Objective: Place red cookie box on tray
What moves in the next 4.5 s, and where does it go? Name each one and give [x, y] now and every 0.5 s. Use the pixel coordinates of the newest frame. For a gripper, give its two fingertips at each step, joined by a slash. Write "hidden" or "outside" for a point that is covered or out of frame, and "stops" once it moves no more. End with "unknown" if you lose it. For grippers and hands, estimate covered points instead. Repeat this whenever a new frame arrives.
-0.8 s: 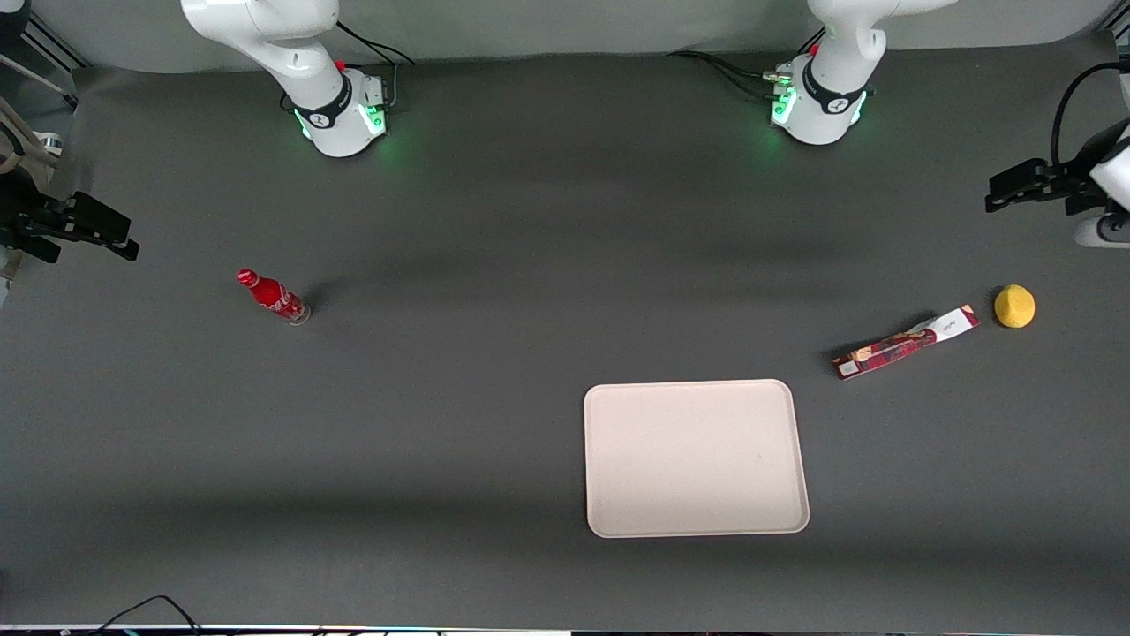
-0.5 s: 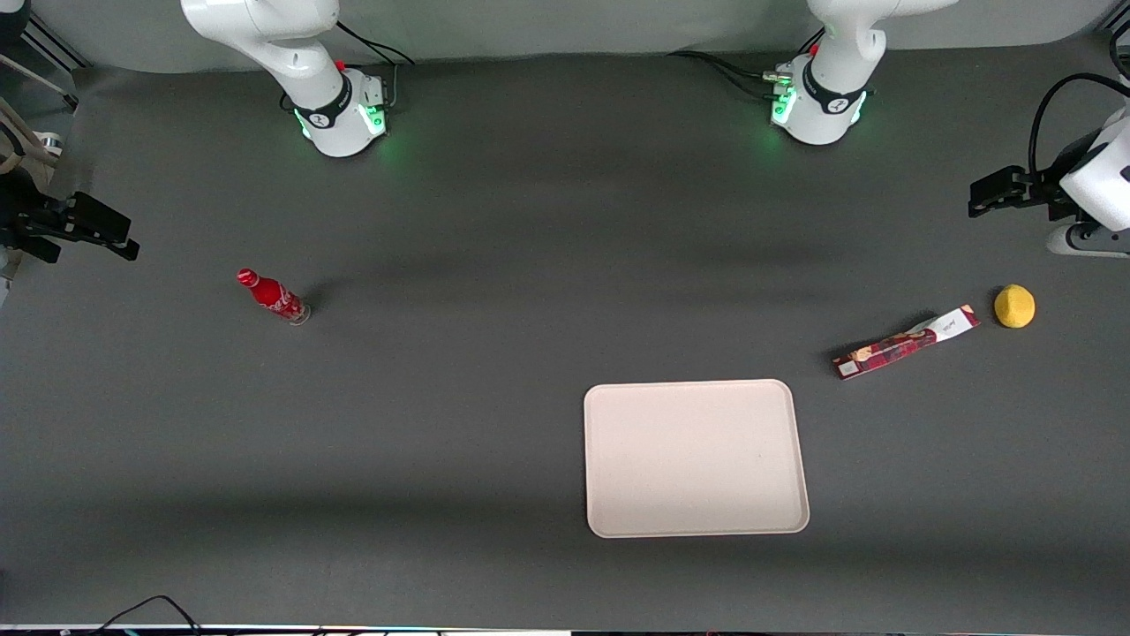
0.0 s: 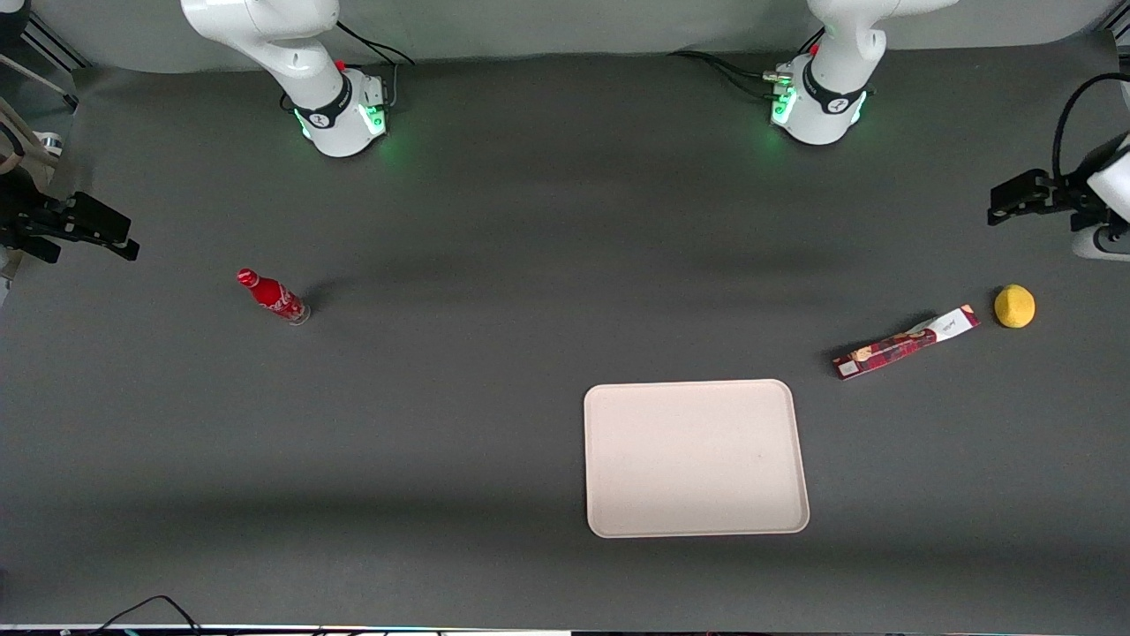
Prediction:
red cookie box: [906, 343] [906, 343] [906, 343] [901, 339] [901, 339] [946, 341] [891, 375] [811, 423] [790, 445] [789, 449]
gripper: [993, 220]/[1070, 227] [988, 284]/[1039, 320] [919, 322]/[953, 359] [881, 320]/[910, 351] [886, 338]/[891, 342] [943, 341]/[947, 343] [891, 371]/[895, 372] [802, 430]/[806, 430] [787, 448]/[800, 449] [832, 411]/[890, 411]

